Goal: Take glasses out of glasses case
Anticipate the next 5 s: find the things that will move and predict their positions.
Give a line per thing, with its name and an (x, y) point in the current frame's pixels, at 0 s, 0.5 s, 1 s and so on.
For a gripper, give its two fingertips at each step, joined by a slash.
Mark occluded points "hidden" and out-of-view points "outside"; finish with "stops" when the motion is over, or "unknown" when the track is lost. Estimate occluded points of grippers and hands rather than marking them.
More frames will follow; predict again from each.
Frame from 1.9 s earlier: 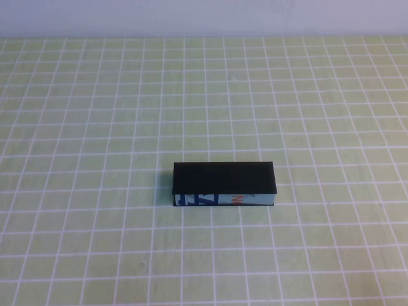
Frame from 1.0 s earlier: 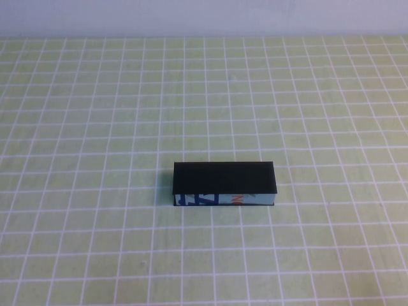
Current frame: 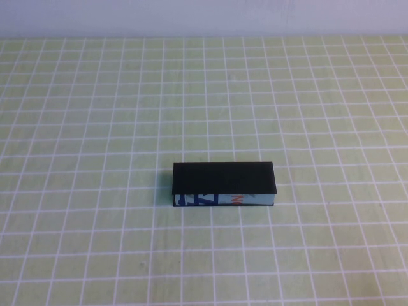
robot's left gripper: outside (25, 225)/(25, 225) (94, 117)/(94, 117) (162, 141)/(162, 141) (182, 156)/(182, 156) (183, 162)/(183, 162) (183, 163)/(183, 163) (182, 164)/(182, 164) (176, 163)/(176, 163) (176, 164)/(176, 164) (179, 165)/(179, 165)
robot's right gripper: outside outside outside outside outside outside (360, 193)/(360, 193) (242, 208)/(243, 207) (225, 206)/(228, 184) (224, 204)/(225, 186) (222, 198)/(222, 186)

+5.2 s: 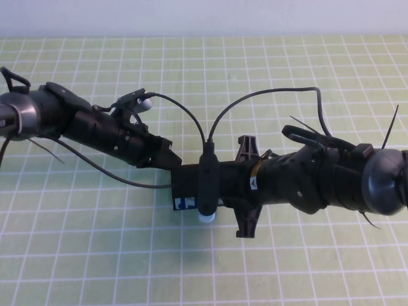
black glasses case with blue patterned sides: (223, 185) (222, 184) (219, 188) (218, 189) (218, 190) (218, 190) (220, 187) (221, 184) (224, 175) stops
robot's left gripper: (179, 166)/(179, 166) (161, 142)/(161, 142) (173, 151)/(173, 151) (179, 180)/(179, 180) (181, 184)/(181, 184) (181, 184)/(181, 184) (181, 184)/(181, 184) (181, 184)/(181, 184) (182, 172)/(182, 172) (177, 145)/(177, 145) (175, 151)/(175, 151)
robot's right gripper: (222, 195)/(222, 188) (220, 180)/(220, 178) (217, 170)/(217, 170) (216, 169)/(217, 168) (210, 160)/(216, 149) (221, 208)/(221, 208) (238, 164)/(238, 164) (239, 160)/(239, 160) (238, 150)/(238, 150) (220, 183)/(220, 183) (223, 208)/(223, 208)

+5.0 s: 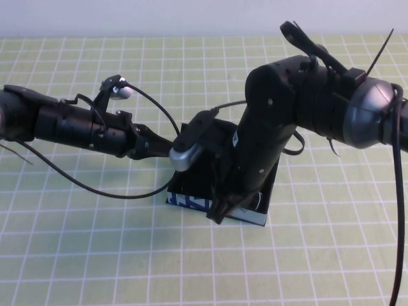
black-framed glasses: (222, 194) (222, 194) (222, 194) (223, 193) (223, 193) (223, 191) (223, 190) (224, 187) (242, 185) (284, 192) (327, 198)
robot's left gripper: (175, 151)/(175, 151) (171, 158)/(171, 158) (171, 157)/(171, 157) (170, 158)/(170, 158) (170, 159)/(170, 159) (170, 160)/(170, 160) (170, 160)/(170, 160) (170, 160)/(170, 160) (170, 160)/(170, 160) (169, 131)/(169, 131) (166, 118)/(166, 118)
robot's right gripper: (223, 208)/(223, 208) (216, 191)/(222, 176) (215, 187)/(219, 172) (216, 193)/(221, 176) (217, 188)/(222, 171) (219, 191)/(223, 174) (223, 202)/(227, 184) (220, 198)/(222, 188) (224, 170)/(225, 166) (277, 147)/(280, 143) (331, 189)/(335, 189)

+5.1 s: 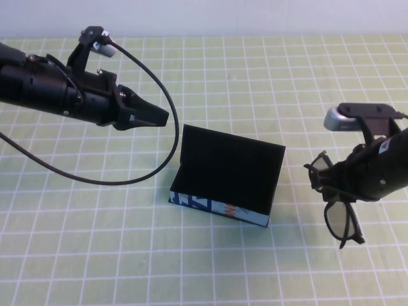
black-framed glasses: (335, 200) (321, 204) (317, 208) stops
robot's left gripper: (165, 119)/(165, 119) (165, 123)/(165, 123) (164, 117)/(164, 117) (119, 93)/(119, 93) outside outside outside (11, 274)/(11, 274) stops
robot's right gripper: (326, 195)/(331, 195) (310, 199)/(325, 199) (329, 188)/(344, 188) outside outside outside outside outside outside outside outside

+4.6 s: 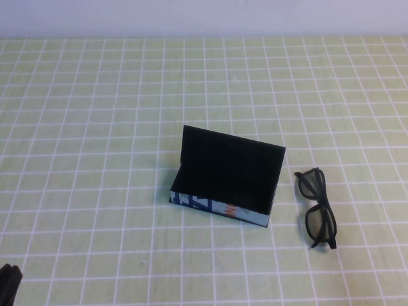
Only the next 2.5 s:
robot's left gripper: (13, 276)/(13, 276) (14, 276)/(14, 276) (14, 276)/(14, 276) (1, 268)/(1, 268) outside outside

